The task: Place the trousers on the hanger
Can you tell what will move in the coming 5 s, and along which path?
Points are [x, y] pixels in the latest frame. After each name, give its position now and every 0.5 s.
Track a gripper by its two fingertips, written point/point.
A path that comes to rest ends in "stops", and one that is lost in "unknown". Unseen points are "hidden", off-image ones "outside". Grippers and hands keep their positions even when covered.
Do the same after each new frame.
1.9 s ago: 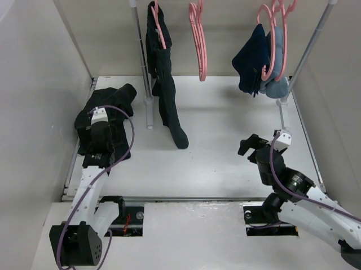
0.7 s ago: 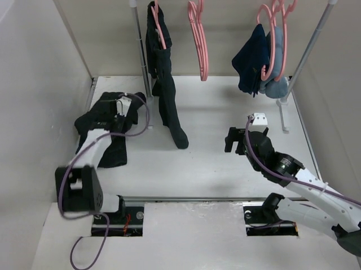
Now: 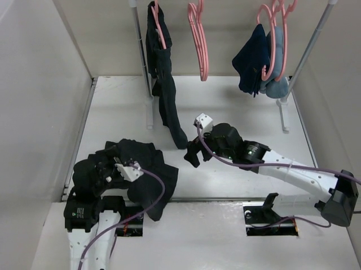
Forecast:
black trousers: [135, 173] [137, 174] [147, 171] [190, 155] [199, 154] [198, 154] [197, 151] [199, 150] stops
robot's left gripper: [116, 145]/[128, 165] [109, 142]/[129, 157] [108, 143]/[128, 157] [111, 141]/[130, 155] [105, 150]/[122, 162] [102, 147]/[119, 157] [112, 137]/[123, 143] [110, 124]/[111, 125] [99, 113]/[115, 120] [116, 122]/[132, 126] [112, 128]/[128, 132]
robot's right gripper: [184, 156]/[198, 144] [172, 176]/[183, 168] [178, 170]/[178, 170] [272, 131]/[281, 142] [253, 129]/[271, 139] [236, 116]/[253, 122] [241, 115]/[251, 118] [249, 120]/[249, 120] [268, 114]/[268, 114] [276, 114]/[276, 114] [275, 113]/[275, 113]

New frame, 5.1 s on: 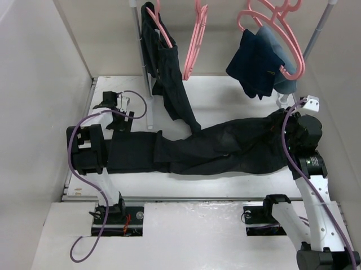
black trousers: [200, 148] [193, 140] [178, 133] [180, 150] [183, 140] [191, 155] [195, 162] [195, 162] [197, 160] [194, 160] [190, 160]
robot's left gripper: [111, 129]/[128, 132] [119, 122]/[121, 122] [84, 115]/[86, 115] [88, 156]/[90, 157] [65, 93]/[68, 94] [73, 179]/[79, 182] [54, 161]/[67, 167] [83, 187]/[90, 191] [73, 144]/[74, 145] [79, 195]/[81, 196] [54, 163]/[63, 167]
robot's right gripper: [275, 113]/[275, 113] [271, 105]/[271, 105] [290, 117]/[290, 117] [290, 161]/[290, 161] [297, 138]/[297, 138] [302, 161]/[299, 177] [286, 132]/[296, 145] [264, 133]/[277, 143] [258, 136]/[271, 145] [259, 139]/[271, 148] [260, 143]/[274, 157]

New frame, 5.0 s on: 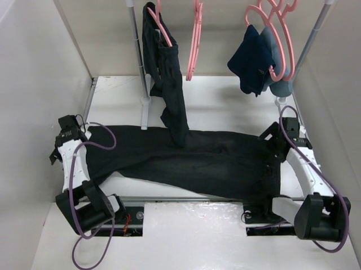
black trousers: [190, 160] [190, 160] [190, 160] [188, 158] [191, 164] [191, 155] [191, 152] [191, 152] [188, 152] [184, 148] [183, 148]
robot's left gripper: [54, 164]/[63, 168] [68, 157]/[77, 160] [83, 128]/[97, 131] [95, 126]/[96, 126] [93, 149]/[94, 150] [85, 116]/[86, 117] [88, 111]/[96, 113] [82, 163]/[91, 167] [86, 171]/[87, 172] [84, 146]/[87, 147] [79, 136]/[90, 139]
robot's right gripper: [260, 141]/[274, 155] [262, 149]/[274, 165] [259, 142]/[274, 152] [267, 134]/[267, 134] [272, 139]/[272, 139] [272, 126]/[272, 126] [269, 115]/[284, 124] [270, 142]/[284, 157] [265, 158]/[274, 173] [268, 168]/[268, 168] [280, 143]/[287, 160]

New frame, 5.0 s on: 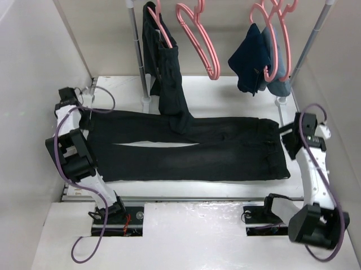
black trousers: [183, 148] [183, 148] [183, 148] [182, 148] [180, 148] [180, 152] [180, 152] [183, 155] [190, 165] [190, 166] [189, 170]
robot's left gripper: [77, 128]/[91, 131] [84, 102]/[100, 100] [89, 111]/[105, 108] [99, 111]/[100, 111] [82, 98]/[83, 98] [92, 117]/[93, 117] [94, 116]/[95, 116] [90, 114]/[91, 114] [80, 157]/[82, 158] [73, 147]/[74, 148] [66, 162]/[68, 162]
robot's right gripper: [281, 135]/[290, 151] [269, 110]/[281, 122] [264, 115]/[275, 123] [270, 122]/[270, 122] [281, 119]/[281, 119] [262, 125]/[273, 134] [260, 116]/[271, 125] [270, 126]/[270, 126] [297, 142]/[297, 142] [295, 139]/[295, 139] [290, 150]/[290, 150]

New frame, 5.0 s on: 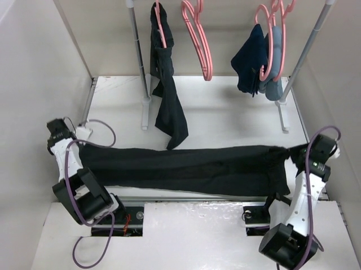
black trousers: [189, 170] [187, 172] [187, 172] [187, 172] [187, 169] [183, 150] [183, 150] [183, 150] [211, 147] [215, 146] [203, 145]
robot's left gripper: [66, 162]/[68, 162] [63, 172]/[64, 172] [50, 174]/[62, 178] [78, 160]/[88, 165] [83, 165]/[93, 168] [85, 154]/[95, 157] [88, 154]/[99, 157] [88, 153]/[100, 156] [100, 140]/[112, 143] [124, 142]/[134, 145] [125, 142]/[135, 146]
robot's right gripper: [290, 150]/[290, 150] [289, 157]/[289, 157] [293, 153]/[296, 168] [253, 153]/[257, 158] [235, 158]/[242, 166] [242, 128]/[256, 138] [262, 152]/[273, 168] [270, 152]/[271, 154] [314, 124]/[315, 126] [285, 115]/[288, 116] [258, 94]/[261, 94]

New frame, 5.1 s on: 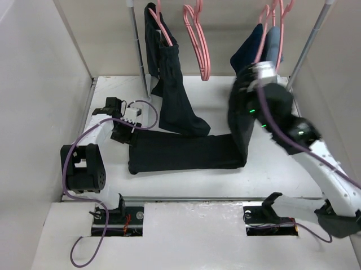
black trousers: [199, 145] [192, 143] [178, 146] [172, 148] [171, 151] [171, 151] [171, 151] [171, 154] [173, 158] [177, 161] [177, 161]
robot's left gripper: [125, 142]/[135, 146] [125, 143]/[135, 146] [125, 151]/[132, 154] [120, 151]/[129, 154] [112, 143]/[124, 145] [114, 136]/[128, 139] [111, 126]/[129, 134] [126, 145]/[131, 146] [116, 150]/[120, 152] [109, 131]/[126, 138] [127, 153]/[135, 157]
robot's right gripper: [233, 95]/[236, 94] [211, 111]/[214, 110] [168, 125]/[171, 124] [140, 139]/[142, 138] [129, 165]/[137, 154] [149, 161]/[165, 147] [214, 145]/[231, 149] [219, 151]/[219, 151] [226, 152]/[226, 152] [230, 153]/[245, 160] [223, 147]/[223, 147]

